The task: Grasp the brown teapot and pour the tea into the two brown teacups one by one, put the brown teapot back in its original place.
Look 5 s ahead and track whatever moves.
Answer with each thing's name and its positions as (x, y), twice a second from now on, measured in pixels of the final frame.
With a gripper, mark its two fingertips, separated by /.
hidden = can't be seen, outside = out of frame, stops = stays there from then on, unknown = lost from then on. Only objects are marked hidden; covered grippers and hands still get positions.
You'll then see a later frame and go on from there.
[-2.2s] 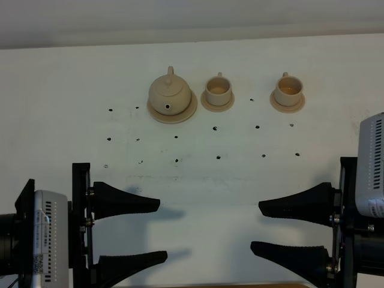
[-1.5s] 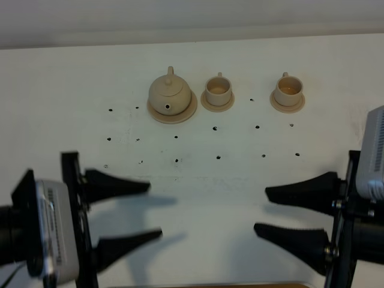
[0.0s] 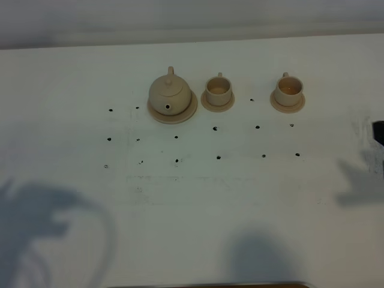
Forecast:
left gripper: outside outside outside (31, 141)/(35, 142) (37, 130)/(40, 132) (62, 122)/(66, 124) (88, 96)/(91, 98) (113, 51)/(117, 53) (144, 36)/(147, 37) (167, 39)/(170, 40) (169, 53)/(173, 55)

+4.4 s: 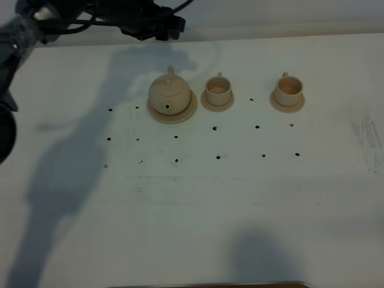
left gripper: (166, 35)/(170, 36) (168, 49)/(172, 50) (170, 64)/(174, 65) (168, 69)/(171, 70) (164, 72)/(167, 73) (156, 64)/(160, 65) (154, 62)/(157, 63) (155, 67)/(159, 68) (151, 71)/(155, 73) (147, 71)/(151, 73) (143, 71)/(146, 73)

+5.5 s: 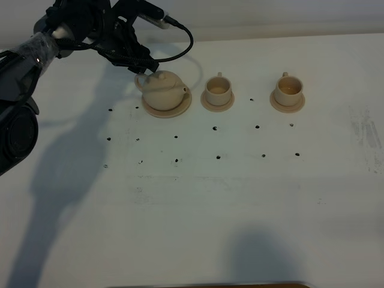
large brown saucer: (167, 98) (163, 98) (161, 99) (161, 101) stops
left gripper: (136, 71)/(140, 73) (136, 77)/(139, 78) (132, 82)/(136, 83) (130, 88)/(134, 90) (129, 95)/(133, 97) (128, 102)/(131, 103) (127, 105)/(131, 107) (130, 106)/(134, 107) (133, 106)/(137, 108) (134, 98)/(140, 102) (137, 78)/(149, 88)

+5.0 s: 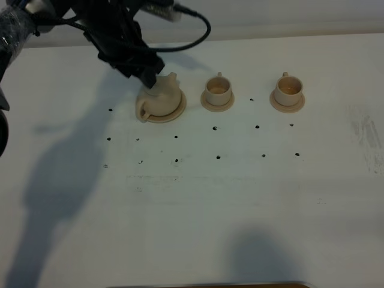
brown teapot: (161, 97) (161, 97) (161, 97) (161, 97) (161, 96) (161, 96) (161, 96) (161, 97) (161, 97) (161, 96) (164, 89)
left gripper: (137, 77)/(150, 87) (124, 99)/(138, 113) (130, 107)/(145, 120) (136, 108)/(150, 118) (139, 107)/(152, 116) (138, 108)/(152, 119) (139, 106)/(152, 117) (139, 103)/(152, 114) (140, 105)/(150, 113) (140, 110)/(145, 112) (141, 102)/(146, 105)

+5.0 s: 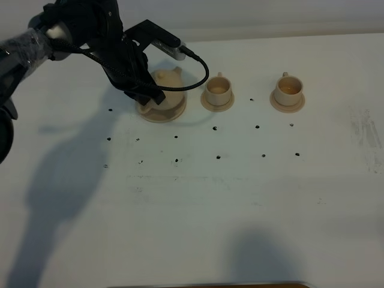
brown teapot: (164, 90) (167, 78) (170, 80) (170, 76) (180, 70) (186, 69) (187, 67) (185, 74) (188, 71) (188, 67) (189, 63)
left gripper: (142, 103)/(146, 106) (141, 93)/(145, 96) (145, 90)/(148, 93) (145, 84)/(148, 88) (155, 76)/(157, 80) (161, 71)/(163, 76) (162, 66)/(164, 71) (161, 69)/(162, 74) (164, 64)/(164, 69) (165, 57)/(164, 62) (168, 51)/(167, 56)

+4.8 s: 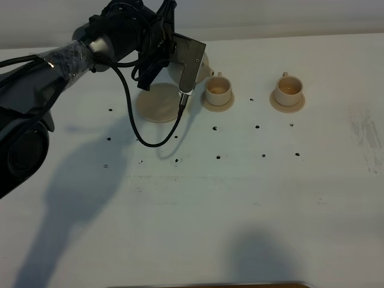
brown teapot: (188, 64) (191, 61) (193, 60) (192, 61) (193, 61) (192, 59) (194, 58) (194, 56) (195, 54) (196, 52) (196, 50)
left gripper: (167, 53)/(166, 58) (169, 49)/(168, 54) (172, 47)/(170, 52) (172, 47)/(170, 52) (174, 45)/(172, 49) (174, 43)/(172, 47) (176, 42)/(174, 46) (177, 40)/(174, 44) (178, 37)/(175, 41) (178, 35)/(176, 39) (179, 33)/(176, 37)

